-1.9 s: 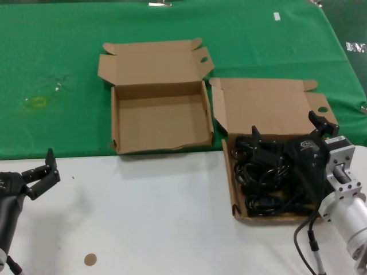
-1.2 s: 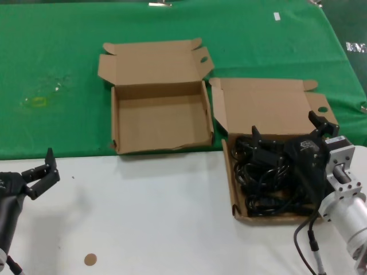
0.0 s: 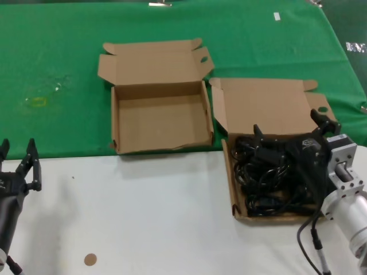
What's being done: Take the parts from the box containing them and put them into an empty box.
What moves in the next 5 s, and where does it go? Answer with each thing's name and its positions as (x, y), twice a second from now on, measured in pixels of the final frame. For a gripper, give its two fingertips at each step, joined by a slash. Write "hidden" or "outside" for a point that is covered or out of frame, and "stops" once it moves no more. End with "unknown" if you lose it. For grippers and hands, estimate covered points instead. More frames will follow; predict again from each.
bundled black power cord: (273, 173) (273, 173) (273, 173) (273, 173) (273, 173) (273, 172) (272, 168) (270, 149) (249, 121) (178, 104) (154, 101)
robot's left gripper: (9, 144)/(34, 143) (16, 143)/(28, 142) (20, 142)/(24, 142) stops
robot's right gripper: (258, 128)/(313, 113) (256, 126)/(306, 98) (274, 153)/(295, 99) (306, 191)/(298, 133) (298, 187)/(288, 134) (292, 180)/(285, 140) (286, 172)/(282, 150) (288, 160)/(286, 149) (258, 127)/(256, 117) (190, 110)/(189, 100) (163, 106)/(162, 96)

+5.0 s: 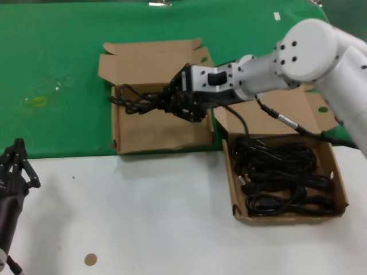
bundled black power cord: (154, 101) (152, 99) (155, 101) (157, 115) stops
robot's left gripper: (20, 142)/(24, 142) (20, 142)/(24, 142) (20, 142)/(24, 142) (20, 142)/(24, 142) (20, 142)/(24, 142) (18, 143)/(26, 142) (9, 145)/(35, 143) outside/(44, 145) outside/(51, 149) stops
robot's right gripper: (163, 106)/(162, 96) (161, 101)/(160, 92) (164, 103)/(162, 93) (166, 107)/(162, 86) (168, 108)/(161, 72) (159, 119)/(158, 69) (152, 124)/(168, 71) (164, 123)/(196, 77) (195, 122)/(239, 89) (240, 127)/(292, 108) (256, 130)/(310, 115)

